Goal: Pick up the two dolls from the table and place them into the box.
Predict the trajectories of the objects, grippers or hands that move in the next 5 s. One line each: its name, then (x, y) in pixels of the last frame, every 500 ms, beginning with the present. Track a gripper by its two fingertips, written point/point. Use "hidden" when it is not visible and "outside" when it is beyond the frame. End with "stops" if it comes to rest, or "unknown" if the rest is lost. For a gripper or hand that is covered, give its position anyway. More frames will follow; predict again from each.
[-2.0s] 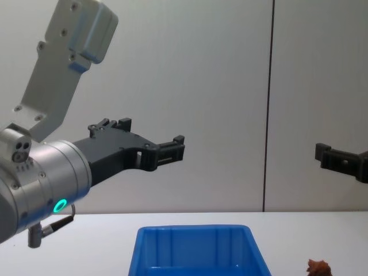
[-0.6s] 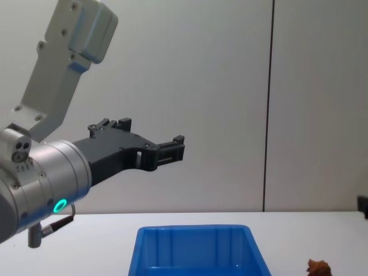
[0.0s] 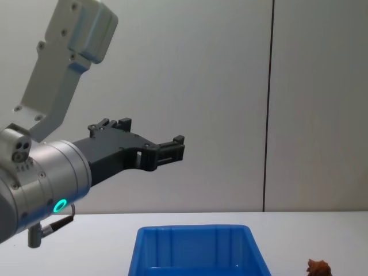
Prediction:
pink toy pig: hidden hidden hidden hidden hidden (327, 191) (292, 197) (245, 204) hidden hidden hidden
right gripper: outside outside outside outside outside (320, 205)/(342, 197) (286, 207)/(308, 197) (243, 211)/(267, 198) (257, 212)/(293, 196) (286, 225)/(329, 208) (315, 248)/(357, 229)

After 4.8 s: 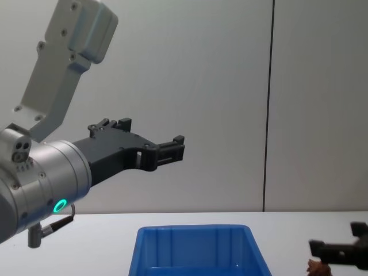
brown toy lion: (319, 269) (319, 269) (319, 269) (322, 269) (316, 263) (279, 220) (243, 206) (211, 272) (189, 274) stops
left gripper: (126, 122)/(179, 140) (126, 122)/(179, 140) (126, 122)/(179, 140) (126, 122)/(179, 140) (126, 122)/(179, 140) (126, 122)/(179, 140) (126, 122)/(179, 140) (126, 122)/(179, 140) (126, 122)/(179, 140) (115, 134)/(169, 151) (86, 161)/(143, 179)
right gripper: (315, 248)/(357, 229) outside outside outside (328, 275)/(345, 275) (287, 232)/(304, 226) (246, 199)/(266, 188) (227, 208)/(261, 191) (252, 208)/(294, 189) (286, 208)/(327, 192) (301, 209)/(342, 193)

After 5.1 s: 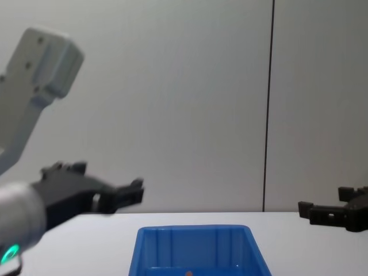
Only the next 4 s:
blue toy figure: hidden hidden hidden hidden hidden hidden hidden (118, 239) (155, 205)
left gripper: (81, 167)/(138, 184) (49, 225)/(107, 243) outside outside outside outside outside (107, 236)/(134, 248) (144, 202)/(171, 214)

